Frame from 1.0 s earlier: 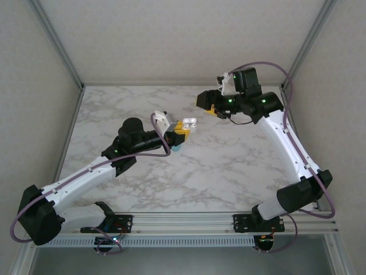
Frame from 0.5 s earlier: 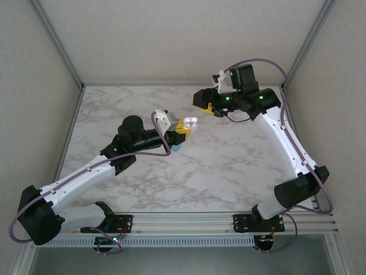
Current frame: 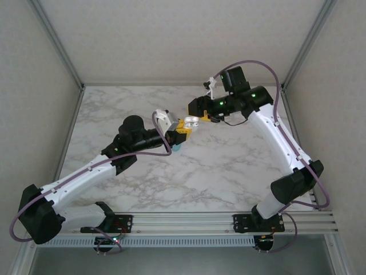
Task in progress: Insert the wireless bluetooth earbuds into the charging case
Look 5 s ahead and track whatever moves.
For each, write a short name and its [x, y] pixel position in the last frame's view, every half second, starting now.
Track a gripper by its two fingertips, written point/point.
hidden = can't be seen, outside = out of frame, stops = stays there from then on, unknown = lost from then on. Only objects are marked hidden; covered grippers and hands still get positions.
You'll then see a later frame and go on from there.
white charging case: [191, 123] [192, 127] [193, 131] hidden hidden hidden hidden hidden [193, 143] stops
robot's left gripper: [189, 124]/[190, 128] [189, 124]/[191, 128] [190, 127]/[192, 129] [195, 138]/[198, 139] [198, 141]/[201, 142] [197, 144]/[200, 144] [189, 143]/[196, 144] [171, 122]/[185, 124] [106, 132]/[128, 128] [100, 138]/[121, 135] [105, 135]/[124, 132]
robot's right gripper: [187, 114]/[196, 118] [191, 119]/[200, 122] [211, 120]/[225, 125] [225, 126]/[240, 133] [226, 127]/[241, 134] [225, 132]/[241, 140] [228, 134]/[244, 143] [245, 133]/[266, 140] [232, 138]/[251, 137] [236, 135]/[255, 135] [237, 135]/[255, 135]

